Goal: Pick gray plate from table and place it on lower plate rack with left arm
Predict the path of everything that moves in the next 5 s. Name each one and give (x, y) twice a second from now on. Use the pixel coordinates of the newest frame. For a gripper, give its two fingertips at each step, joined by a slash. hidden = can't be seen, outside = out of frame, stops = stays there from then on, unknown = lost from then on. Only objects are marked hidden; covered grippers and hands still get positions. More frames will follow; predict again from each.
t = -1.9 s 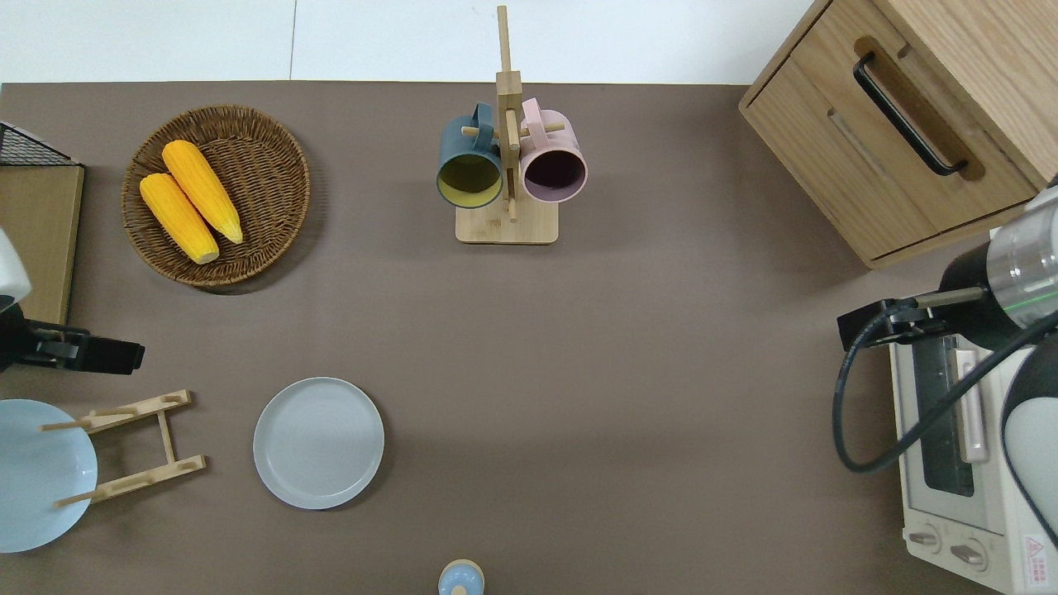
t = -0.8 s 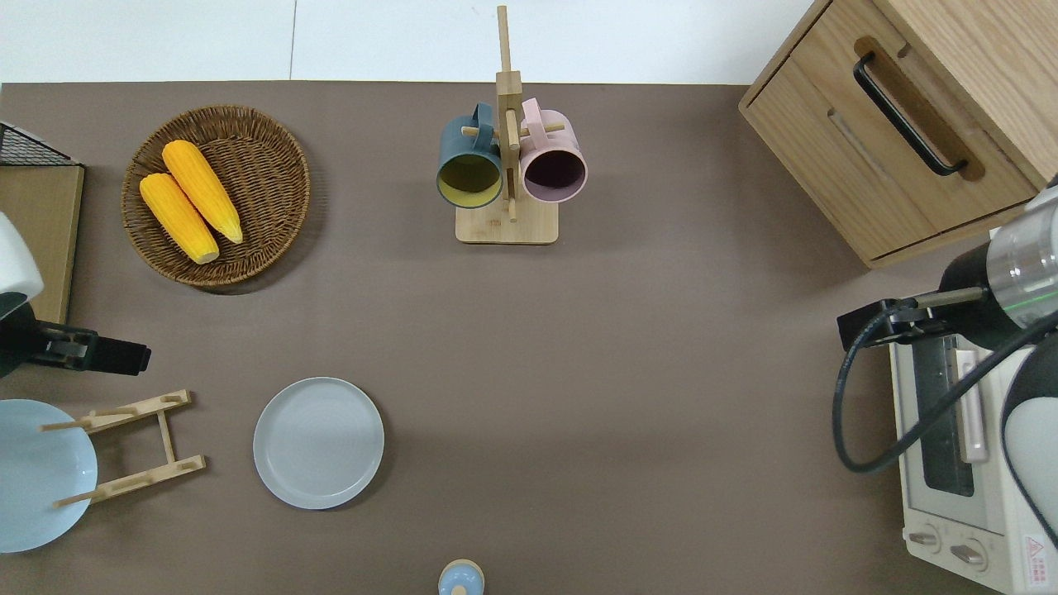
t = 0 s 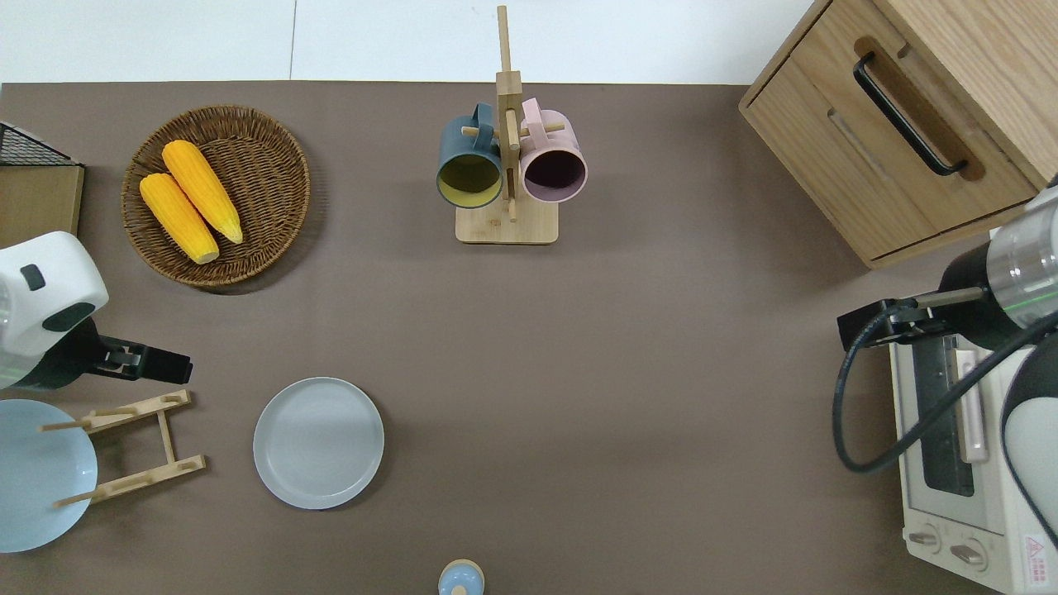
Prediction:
gray plate: (319, 443) (319, 443) (319, 443) (319, 443) (319, 443) (319, 443) (324, 440) (324, 433) (317, 422) (297, 413) (250, 407)
left gripper: (187, 367)/(188, 370) (236, 395)/(235, 398) (268, 422)/(266, 427) (283, 441)/(281, 445) (289, 442)/(287, 445) (287, 437)/(286, 442) (285, 434)/(285, 438) (279, 428)/(279, 431) (268, 417)/(268, 420) (243, 406)/(243, 410) (187, 396)/(188, 399)

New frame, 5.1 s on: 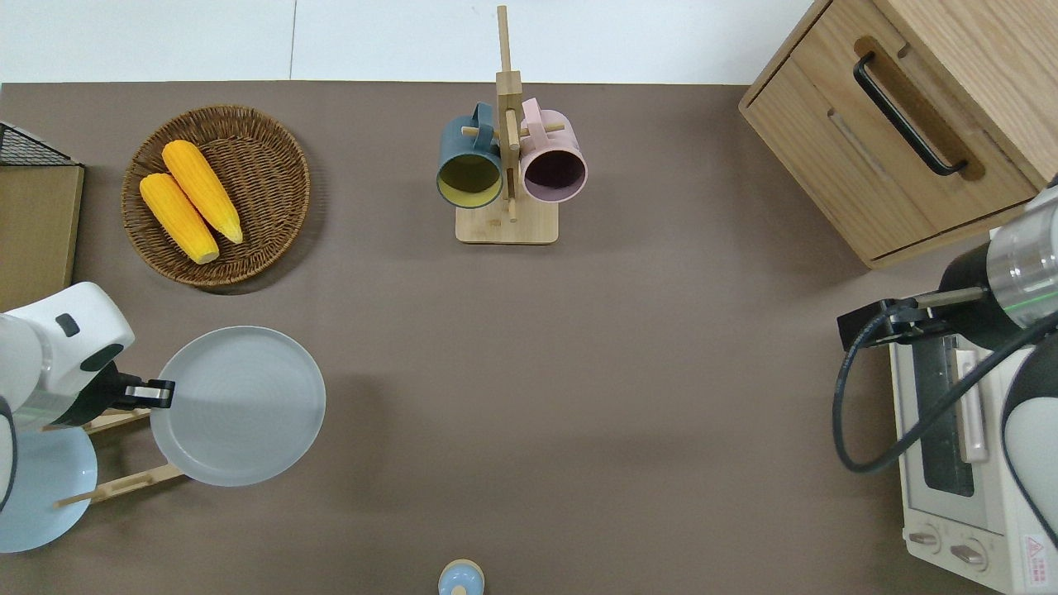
gray plate: (238, 405) (153, 411) (84, 428) (68, 423) hidden hidden hidden hidden hidden (117, 445) (117, 445)
left gripper: (172, 393)/(174, 397) (106, 396)/(108, 399) (61, 407)/(61, 412) (59, 402)/(56, 407) (65, 404)/(61, 409) (74, 413)/(71, 418) (83, 423)/(79, 428) (90, 432)/(87, 437) (98, 431)/(83, 438) (124, 414)/(109, 421) (189, 389)/(177, 397)

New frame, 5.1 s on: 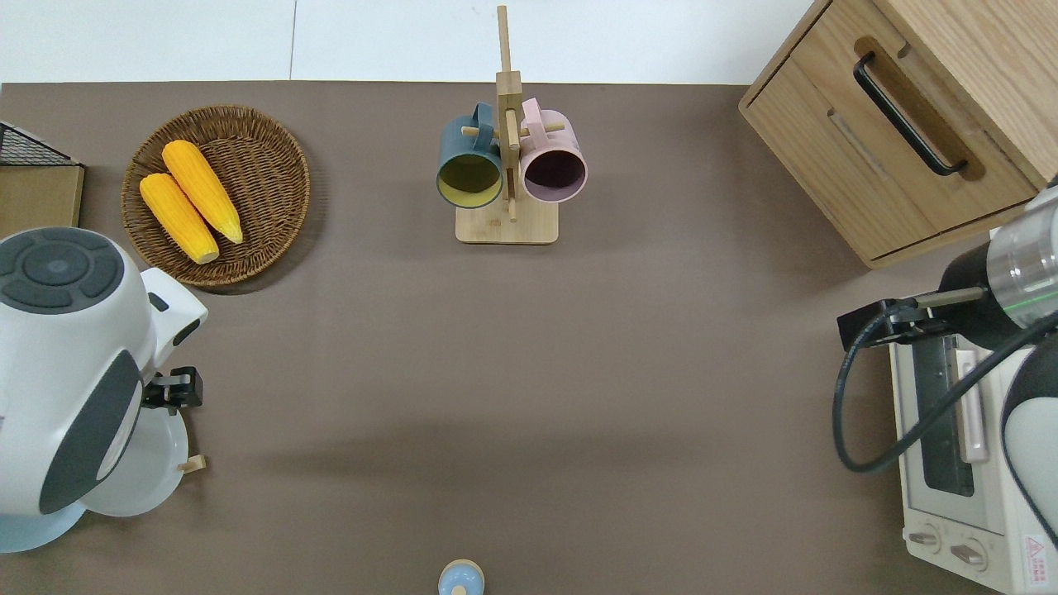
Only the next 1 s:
left gripper: (198, 385)/(187, 393) (208, 377)/(197, 384) (192, 351)/(188, 357)

